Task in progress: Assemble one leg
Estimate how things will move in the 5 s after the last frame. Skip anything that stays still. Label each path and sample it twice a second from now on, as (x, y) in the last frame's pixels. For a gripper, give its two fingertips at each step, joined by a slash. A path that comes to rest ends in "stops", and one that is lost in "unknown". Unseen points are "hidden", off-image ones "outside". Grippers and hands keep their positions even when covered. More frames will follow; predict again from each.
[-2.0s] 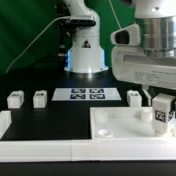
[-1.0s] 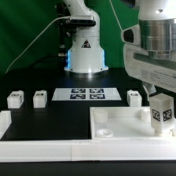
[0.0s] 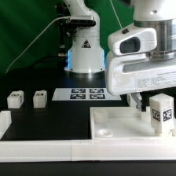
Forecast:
gripper: (146, 111)/outside (147, 114)/(174, 103) (155, 111)/(167, 106) (155, 110)/(170, 107) (157, 108)/(173, 109) (160, 106)/(173, 111) (156, 104)/outside (149, 106)/outside (148, 109)/outside (147, 113)/outside (153, 112)/(170, 106)

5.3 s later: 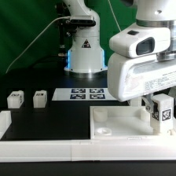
gripper: (155, 111)/(168, 107) (156, 110)/(172, 108) (158, 108)/(174, 110) (161, 107)/(173, 112) (154, 104)/outside (146, 108)/outside (147, 112)/outside (148, 114)/(174, 105) (156, 112)/(168, 108) (156, 110)/(172, 109) (159, 109)/(174, 112)

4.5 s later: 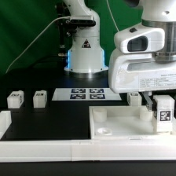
gripper: (156, 110)/(172, 109) (159, 109)/(174, 112) (162, 108)/(174, 113) (159, 106)/outside (150, 107)/outside (147, 110)/outside (149, 114)/outside (156, 113)/(169, 109) (156, 112)/(171, 110) (157, 110)/(173, 112) (160, 109)/(173, 114)

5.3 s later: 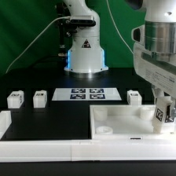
gripper: (163, 108)/(172, 114) (165, 108)/(170, 115) (157, 106)/outside (151, 109)/outside (148, 113)/outside (151, 113)/outside (158, 113)/(173, 112) (157, 112)/(174, 114) (160, 110)/(172, 115) (165, 108)/(170, 115) (167, 108)/(169, 114)

